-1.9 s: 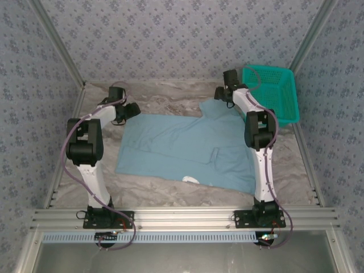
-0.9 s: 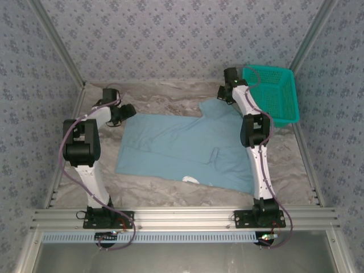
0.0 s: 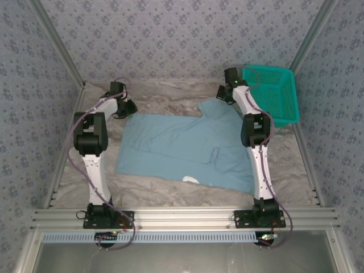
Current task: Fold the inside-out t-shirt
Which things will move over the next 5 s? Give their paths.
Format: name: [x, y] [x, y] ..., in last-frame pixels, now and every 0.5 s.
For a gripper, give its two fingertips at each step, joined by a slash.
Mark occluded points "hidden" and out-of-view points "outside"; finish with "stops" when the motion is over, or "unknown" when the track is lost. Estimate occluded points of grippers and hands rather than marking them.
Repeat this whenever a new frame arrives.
light blue t-shirt: [192, 148] [192, 148] [192, 148] [190, 154] [189, 158] stops
robot's left gripper: [131, 113]/[135, 111] [132, 111]/[132, 111] [129, 108]/[129, 108] [125, 127]/[125, 127] [123, 131]/[123, 131] [123, 141]/[123, 141] [124, 143]/[124, 143] [124, 143]/[124, 143] [123, 142]/[123, 142] [123, 144]/[123, 143] [112, 144]/[123, 138]
robot's right gripper: [223, 97]/[223, 98] [224, 96]/[224, 96] [232, 98]/[232, 98] [238, 132]/[238, 132] [240, 142]/[240, 143] [241, 155]/[241, 155] [239, 158]/[240, 158] [240, 160]/[241, 160] [239, 161]/[239, 161] [237, 166]/[245, 169] [218, 153]/[229, 155]

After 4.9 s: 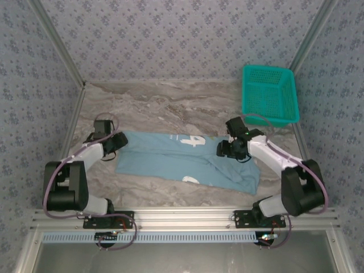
light blue t-shirt: [190, 160] [190, 160] [190, 160] [190, 160] [190, 160] [189, 161] [180, 158] stops
robot's left gripper: [114, 145]/[123, 140] [112, 143]/[122, 137] [112, 144]/[123, 137] [114, 141]/[125, 134] [136, 142]/[146, 137] [126, 150]/[137, 144] [113, 143]/[125, 136] [122, 137]/[133, 129] [123, 137]/[134, 130] [123, 138]/[134, 131] [123, 140]/[135, 133]
robot's right gripper: [220, 153]/[232, 155] [218, 152]/[221, 153] [212, 161]/[212, 161] [204, 167]/[213, 166] [221, 156]/[232, 158] [223, 155]/[233, 158] [210, 150]/[220, 151] [226, 146]/[245, 149] [227, 150]/[244, 152] [224, 151]/[235, 151] [224, 150]/[226, 150]

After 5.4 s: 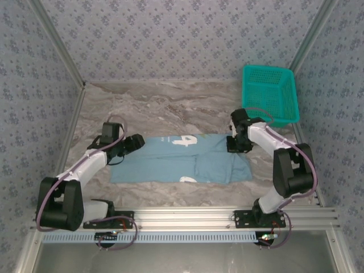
light blue t-shirt: [183, 159] [202, 160] [214, 160] [195, 162] [190, 162] [188, 162] [185, 162] [185, 162] [185, 161] [184, 161] [180, 158]
robot's left gripper: [130, 147]/[142, 141] [147, 155]/[159, 151] [164, 157]/[176, 155] [148, 150]/[160, 146] [137, 153]/[150, 148] [136, 155]/[149, 151] [124, 156]/[137, 149] [146, 143]/[159, 139] [153, 140]/[159, 138] [157, 132]/[157, 131] [155, 130]/[155, 130]
robot's right gripper: [233, 151]/[233, 151] [260, 150]/[260, 150] [258, 138]/[258, 138] [205, 136]/[205, 136] [188, 145]/[188, 145] [175, 145]/[176, 145] [151, 166]/[160, 161] [178, 160]/[191, 156] [177, 159]/[182, 159] [167, 169]/[167, 169] [145, 184]/[150, 179]

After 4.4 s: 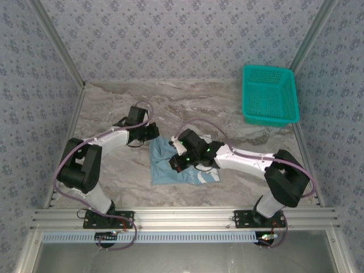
light blue t-shirt: [184, 161] [181, 159] [178, 156] [176, 154] [175, 151] [174, 151] [173, 150] [174, 151] [178, 154] [180, 158] [180, 158]
robot's left gripper: [157, 133]/[157, 133] [154, 131]/[155, 130] [157, 126]/[157, 126] [157, 116]/[161, 115] [142, 128]/[155, 126] [152, 151]/[157, 151] [138, 143]/[139, 143] [132, 144]/[143, 142] [155, 157]/[166, 155] [158, 145]/[169, 144] [138, 136]/[149, 132]
robot's right gripper: [171, 165]/[171, 164] [148, 181]/[151, 178] [167, 164]/[173, 159] [184, 154]/[191, 152] [186, 158]/[193, 157] [187, 158]/[194, 157] [187, 158]/[194, 157] [185, 151]/[193, 149] [200, 143]/[208, 143] [199, 169]/[208, 168] [187, 125]/[198, 124]

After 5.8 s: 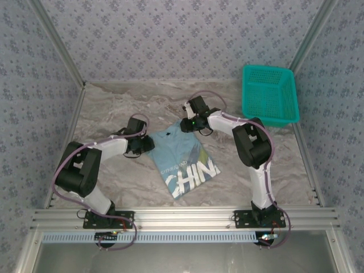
robot's left gripper: [148, 147]/[152, 146] [150, 141]/[150, 141] [152, 138]/[153, 137] [149, 144]/[152, 143] [150, 142]/[151, 142] [156, 136]/[156, 136] [151, 138]/[151, 138] [140, 150]/[145, 148] [142, 151]/[150, 147] [157, 141]/[158, 141] [156, 135]/[162, 132]
robot's right gripper: [183, 128]/[186, 127] [184, 126]/[184, 126] [185, 126]/[186, 126] [185, 126]/[186, 126] [185, 126]/[185, 126] [185, 126]/[186, 126] [185, 126]/[186, 126] [185, 126]/[186, 126] [185, 126]/[186, 126] [194, 133]/[196, 132] [201, 130]/[210, 129]

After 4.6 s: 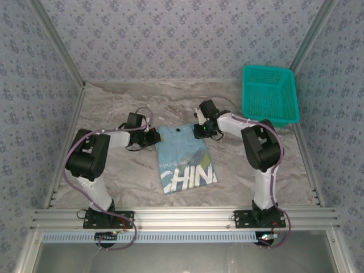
light blue t-shirt: [185, 159] [184, 159] [184, 159] [184, 161] [183, 160] [183, 154] [184, 148] [184, 141] [183, 133] [185, 128] [185, 127]
robot's left gripper: [160, 140]/[161, 139] [152, 133]/[160, 130] [156, 136]/[167, 134] [161, 137]/[167, 136] [168, 138]/[168, 138] [164, 98]/[165, 98] [166, 119]/[166, 119] [168, 140]/[168, 140] [165, 128]/[165, 128] [161, 121]/[167, 120] [152, 117]/[161, 115]
robot's right gripper: [196, 135]/[198, 135] [202, 127]/[212, 127] [195, 132]/[208, 130] [191, 136]/[199, 135] [190, 135]/[190, 135] [189, 98]/[190, 98] [192, 110]/[193, 110] [197, 134]/[197, 134] [192, 120]/[193, 120] [196, 117]/[201, 117] [204, 107]/[212, 107]

